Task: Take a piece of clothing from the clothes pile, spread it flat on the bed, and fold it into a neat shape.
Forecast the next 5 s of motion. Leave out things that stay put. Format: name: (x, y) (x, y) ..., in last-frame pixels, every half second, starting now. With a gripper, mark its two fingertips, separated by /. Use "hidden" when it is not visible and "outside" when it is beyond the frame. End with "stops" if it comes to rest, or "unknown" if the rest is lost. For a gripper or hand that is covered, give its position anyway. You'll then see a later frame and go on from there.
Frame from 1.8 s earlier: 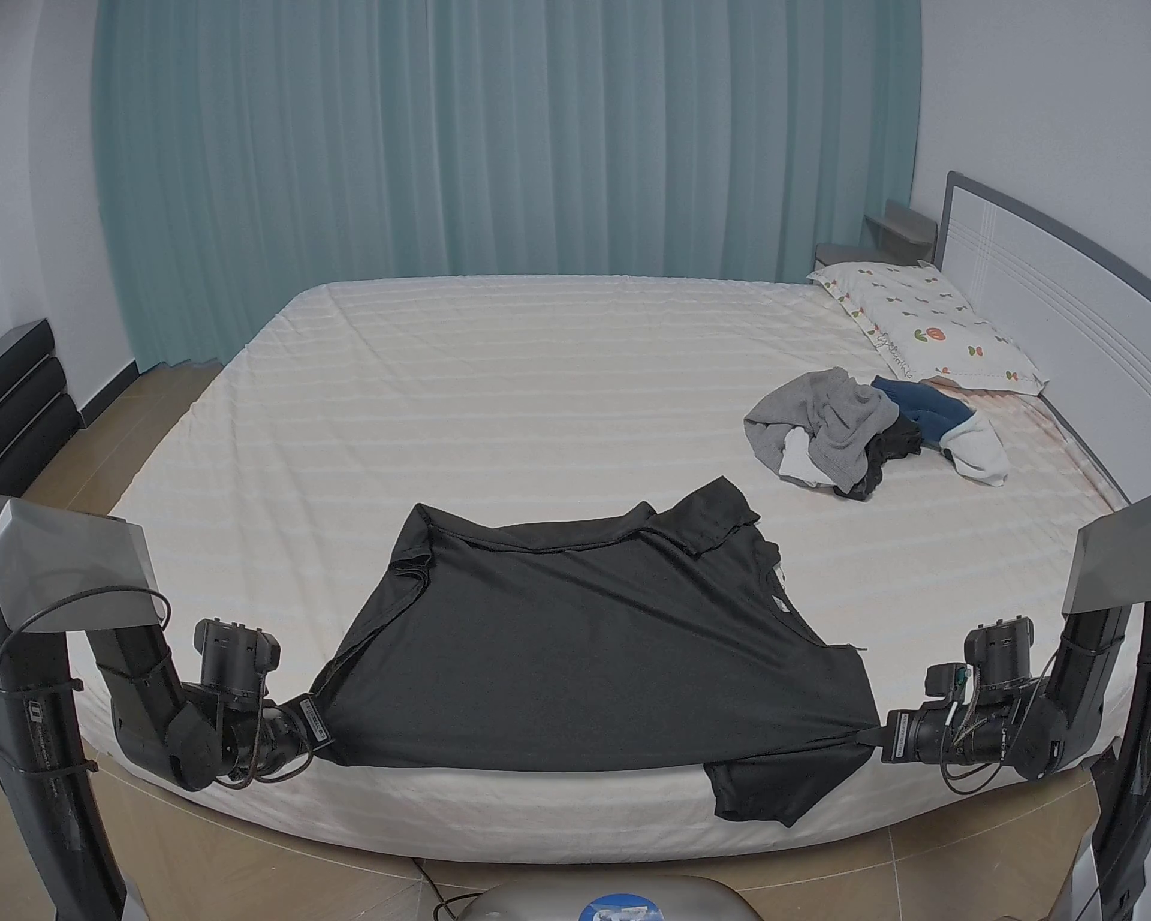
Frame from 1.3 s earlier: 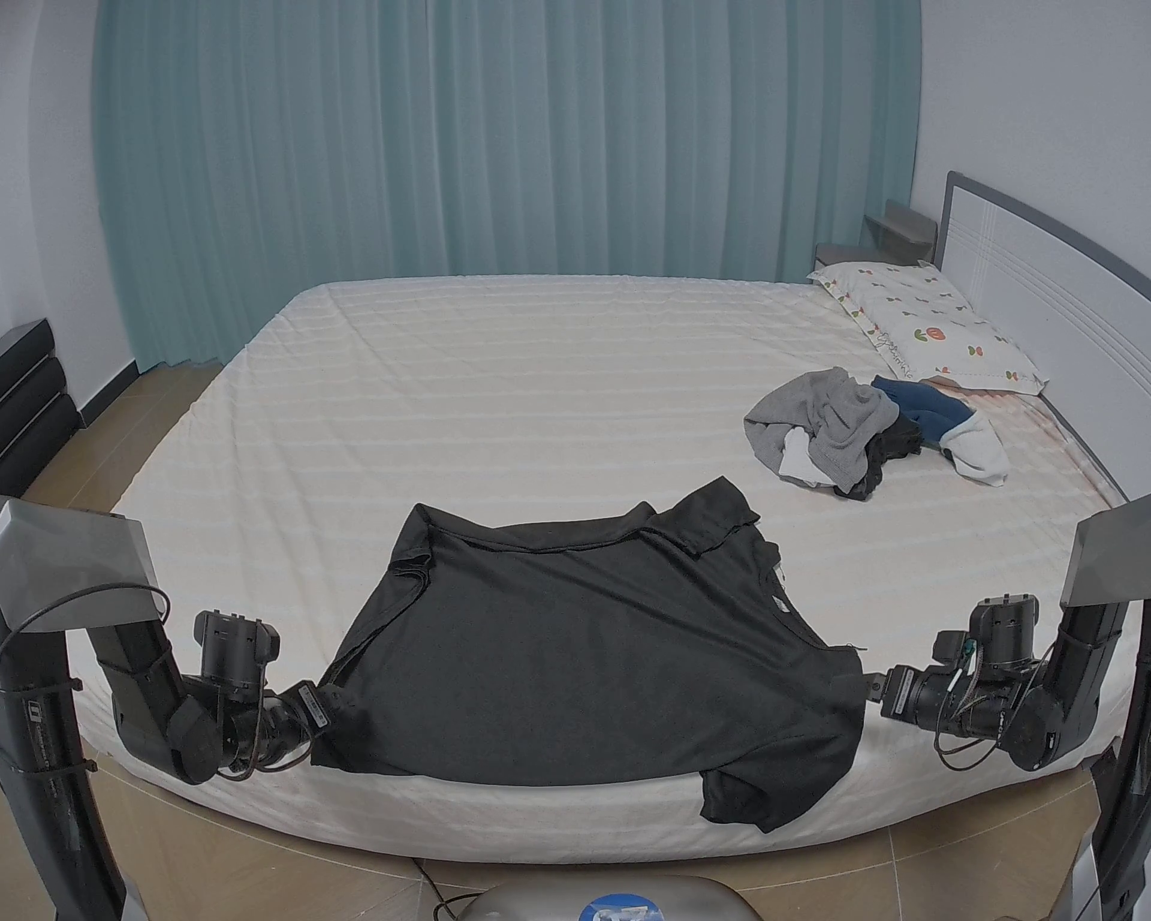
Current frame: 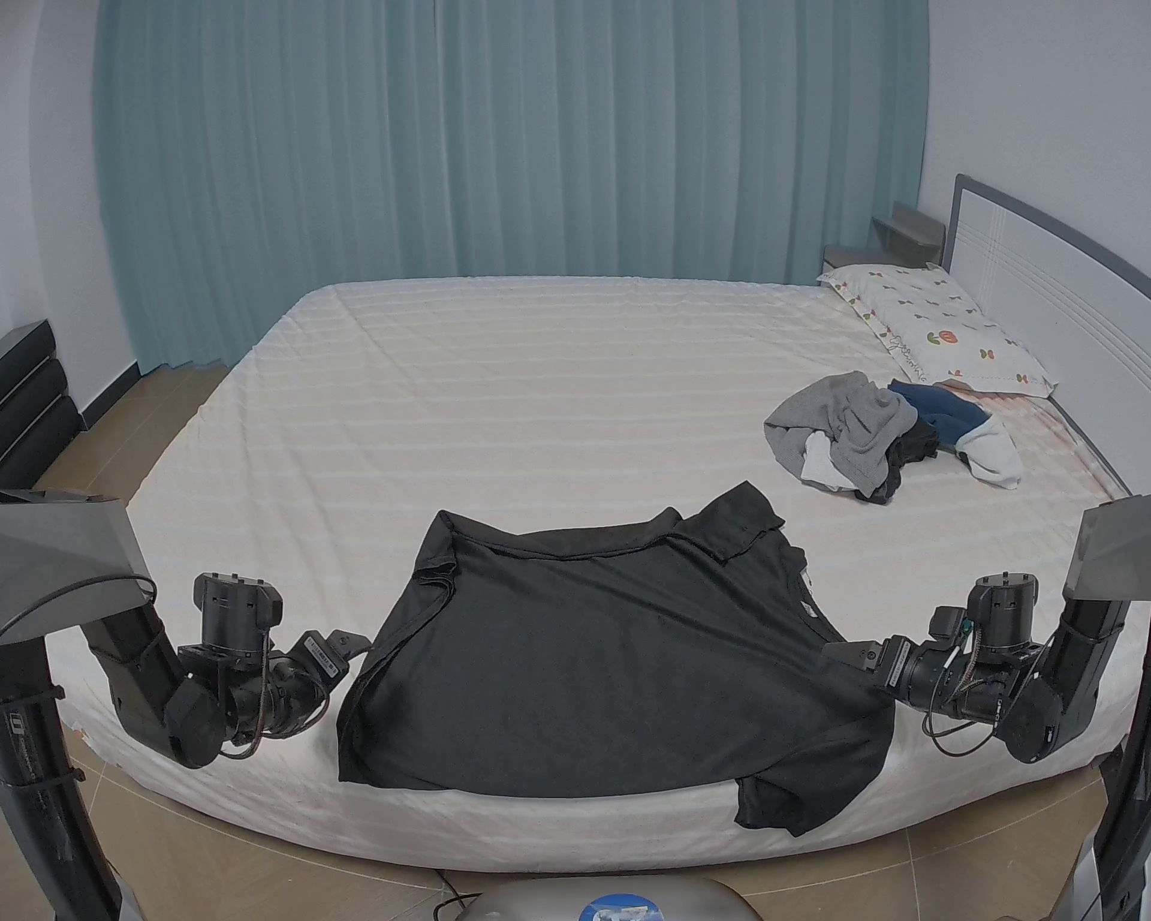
black T-shirt: (626, 667) (625, 693) (624, 703) (624, 703) (622, 702) (618, 701) (613, 698) stops
robot's left gripper: (317, 699)/(367, 643) (339, 657)/(389, 601) (379, 623)/(432, 570) (406, 628)/(462, 580) (420, 598)/(447, 576) (391, 566)/(395, 563) (367, 535)/(371, 533) (372, 514)/(374, 512) (360, 523)/(386, 500) (333, 526)/(374, 478) (330, 594)/(369, 537)
robot's right gripper: (828, 642)/(874, 668) (819, 631)/(860, 669) (809, 629)/(844, 676) (804, 630)/(838, 679) (803, 631)/(837, 680) (800, 633)/(835, 682) (796, 637)/(830, 686) (793, 643)/(828, 690) (792, 643)/(827, 690) (805, 613)/(836, 665) (786, 559)/(823, 612)

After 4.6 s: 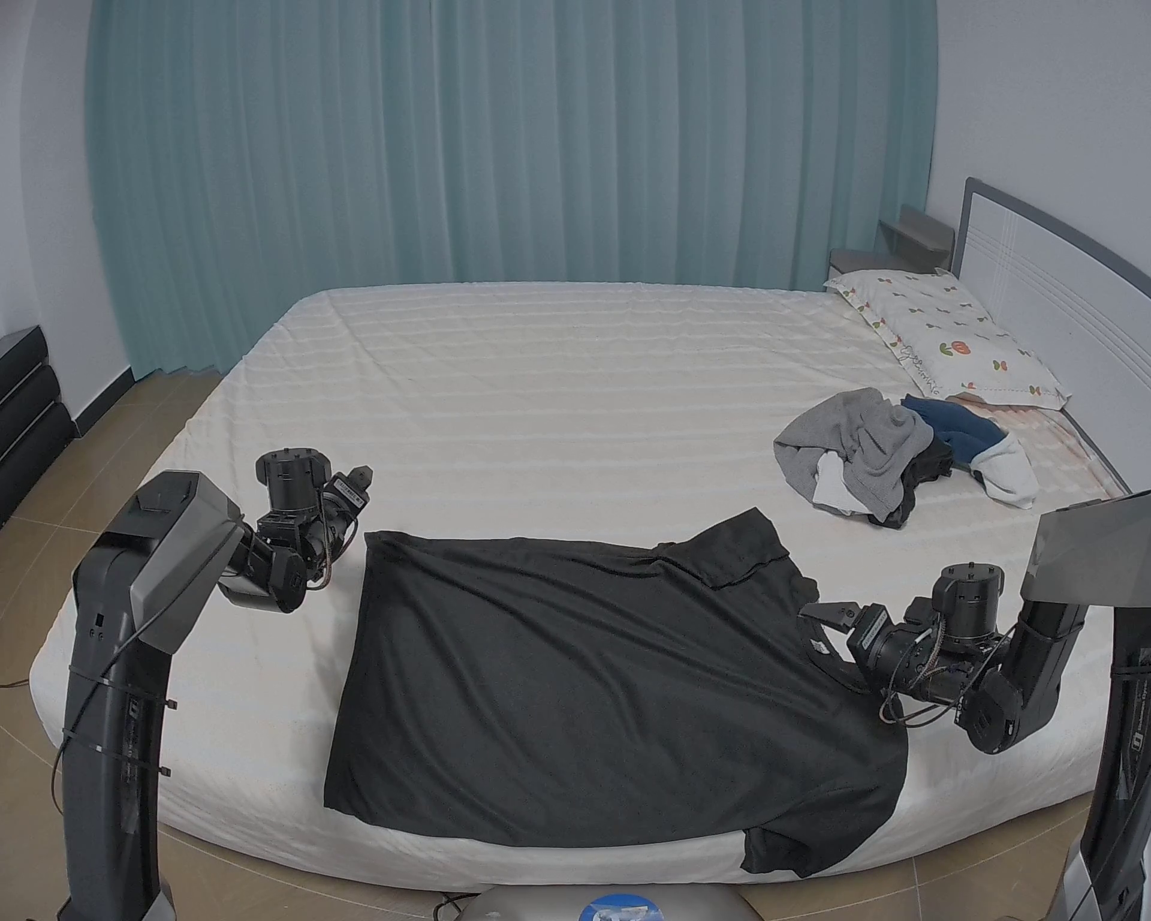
robot's left gripper: (330, 523)/(370, 473) (332, 613)/(369, 555) (334, 663)/(366, 601) (334, 678)/(362, 613) stops
robot's right gripper: (807, 603)/(838, 655) (775, 541)/(814, 595) (728, 524)/(772, 573) (701, 519)/(745, 566) (712, 444)/(748, 490) (706, 453)/(749, 486) (736, 483)/(782, 516) (758, 503)/(802, 537) (754, 526)/(796, 554) (786, 518)/(789, 520) (801, 492)/(804, 493)

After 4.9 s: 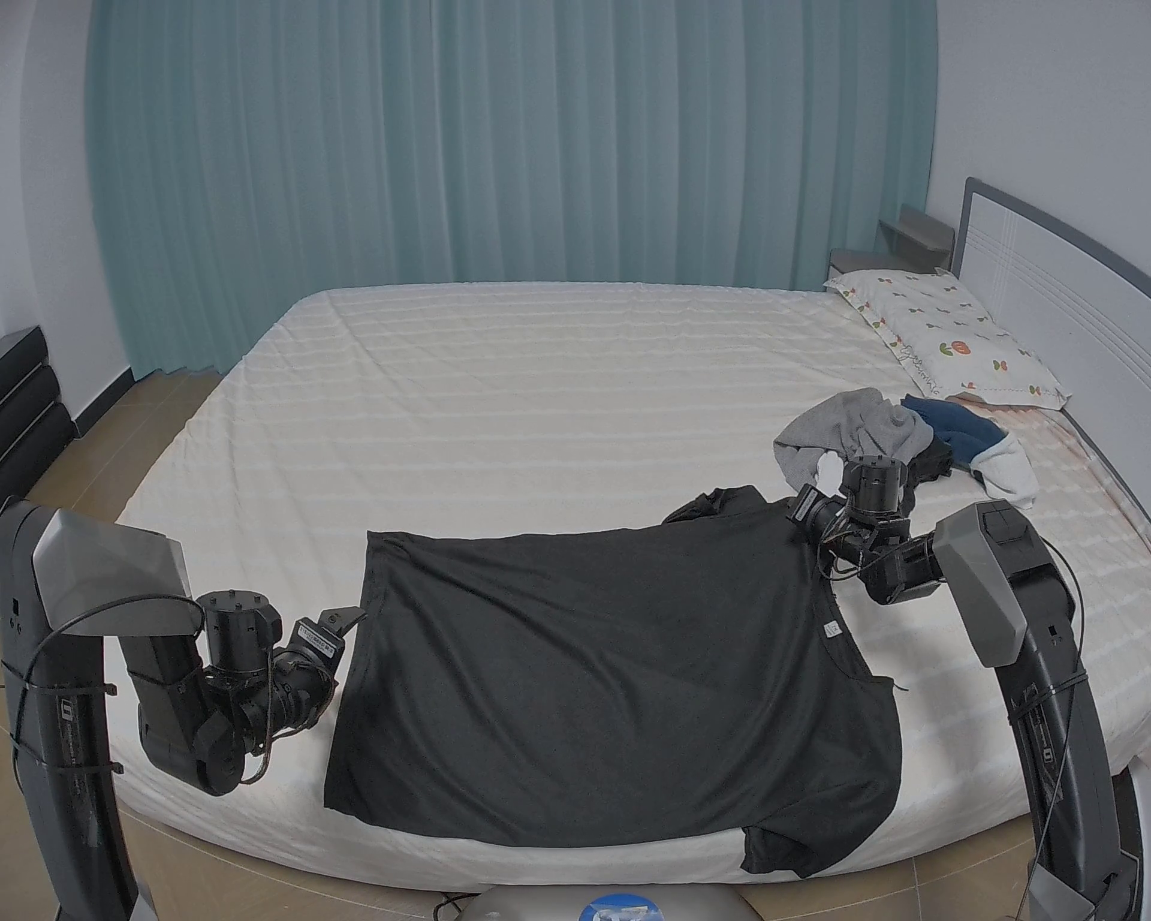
robot's right gripper: (798, 494)/(801, 496) (804, 497)/(808, 500) (795, 494)/(838, 525) (825, 567)/(866, 600) (819, 594)/(857, 629) (827, 603)/(854, 627) (853, 616)/(856, 617) (838, 602)/(865, 628) (840, 617)/(851, 627) (865, 612)/(867, 614) (886, 604)/(887, 606)

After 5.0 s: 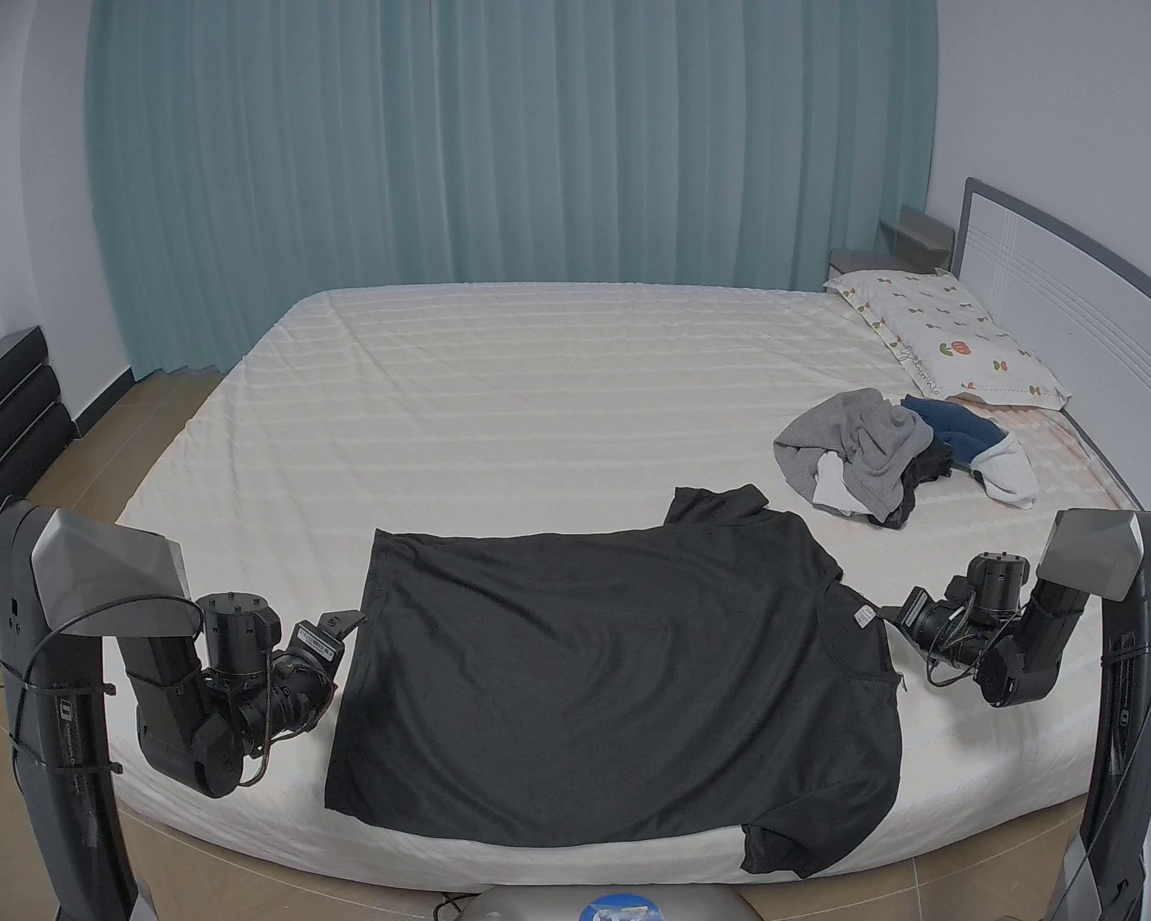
black T-shirt: (619, 684) (619, 684) (619, 684) (619, 656) (619, 627) (619, 610) (616, 608) stops
robot's left gripper: (334, 682)/(361, 616) (329, 689)/(357, 624) (315, 722)/(355, 668) (332, 734)/(377, 682) (324, 747)/(375, 701) (340, 712)/(395, 671) (347, 699)/(350, 697) (312, 706)/(314, 704) stops
robot's right gripper: (886, 604)/(887, 606) (884, 602)/(893, 613) (873, 585)/(908, 625) (886, 631)/(920, 673) (878, 653)/(912, 694) (874, 656)/(909, 697) (871, 662)/(906, 701) (843, 678)/(882, 712) (849, 656)/(863, 667) (851, 615)/(854, 618) (828, 634)/(869, 668)

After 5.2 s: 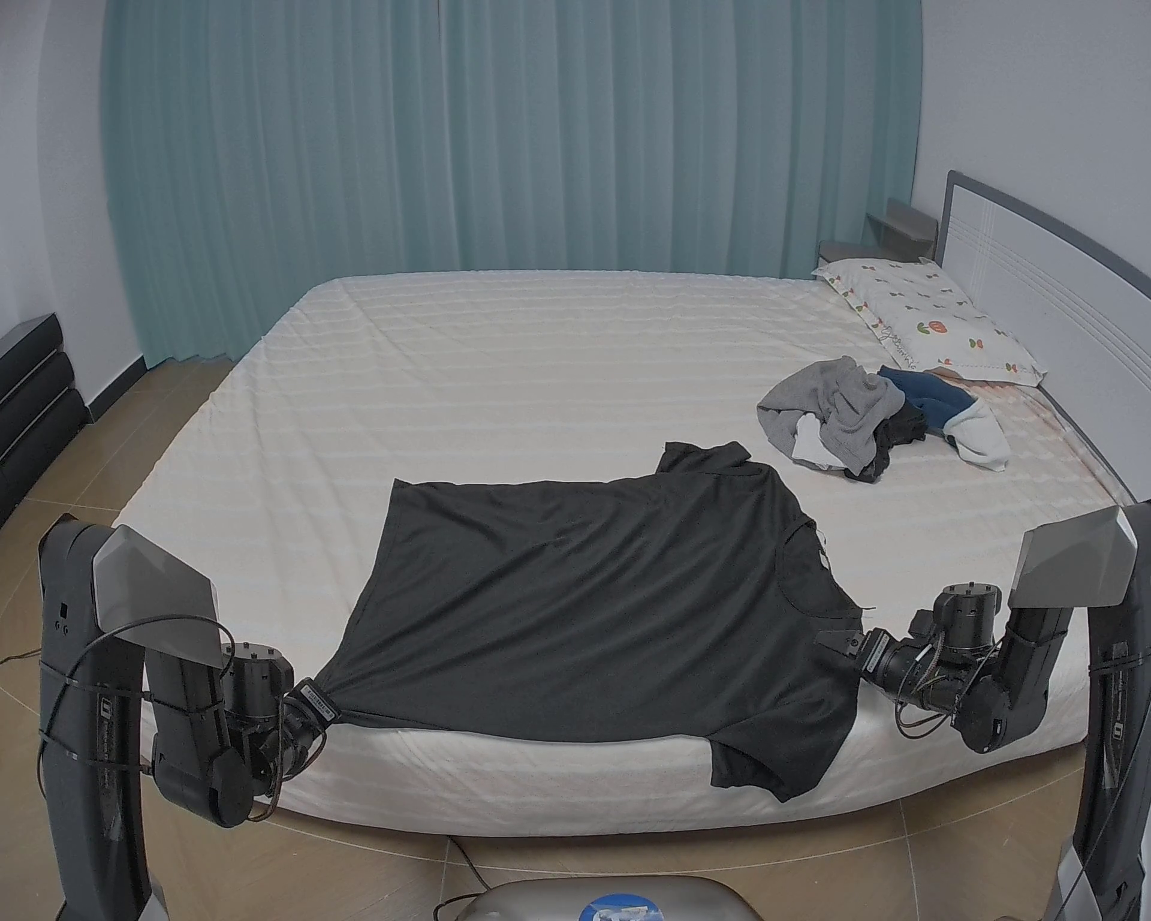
black T-shirt: (608, 612) (604, 608) (604, 608) (604, 608) (604, 608) (606, 608) (611, 610) (614, 609) (616, 616) (619, 622) (613, 635)
robot's left gripper: (315, 703)/(317, 700) (315, 702)/(317, 699) (315, 702)/(318, 699) (315, 702)/(318, 699) (315, 702)/(318, 699) (315, 702)/(318, 699) (315, 701)/(317, 698) (315, 697)/(317, 694) (319, 711)/(321, 709) (322, 740)/(326, 738) (312, 762)/(316, 761)
robot's right gripper: (822, 630)/(861, 662) (844, 587)/(846, 589) (829, 592)/(852, 612) (839, 631)/(872, 660) (806, 651)/(843, 672) (809, 666)/(839, 681) (849, 684)/(851, 685) (870, 689)/(872, 690) (899, 714)/(902, 715) (912, 719)/(915, 720) (913, 721)/(916, 722)

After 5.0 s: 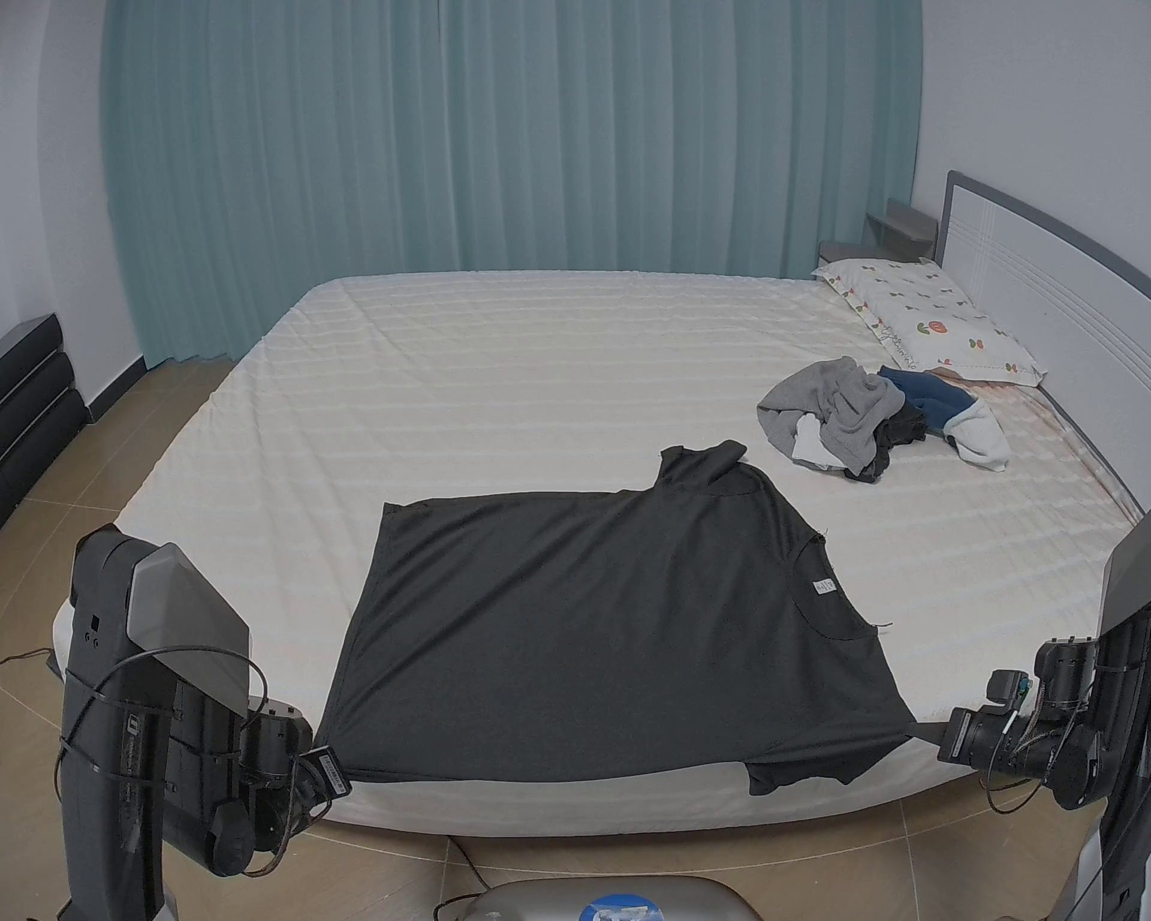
robot's left gripper: (312, 762)/(316, 761) (309, 753)/(313, 752) (309, 683)/(312, 681) (311, 653)/(314, 650) (308, 640)/(311, 637) (317, 631)/(320, 629) (331, 631)/(334, 629) (337, 627)/(340, 624) (335, 626)/(345, 616) (297, 631)/(341, 580) (299, 641)/(341, 587)
robot's right gripper: (913, 721)/(916, 722) (917, 717)/(919, 717) (920, 679)/(922, 680) (915, 644)/(917, 644) (906, 630)/(908, 631) (889, 615)/(891, 616) (860, 604)/(862, 605) (859, 591)/(861, 592) (847, 590)/(862, 599) (853, 569)/(881, 614) (871, 575)/(881, 637)

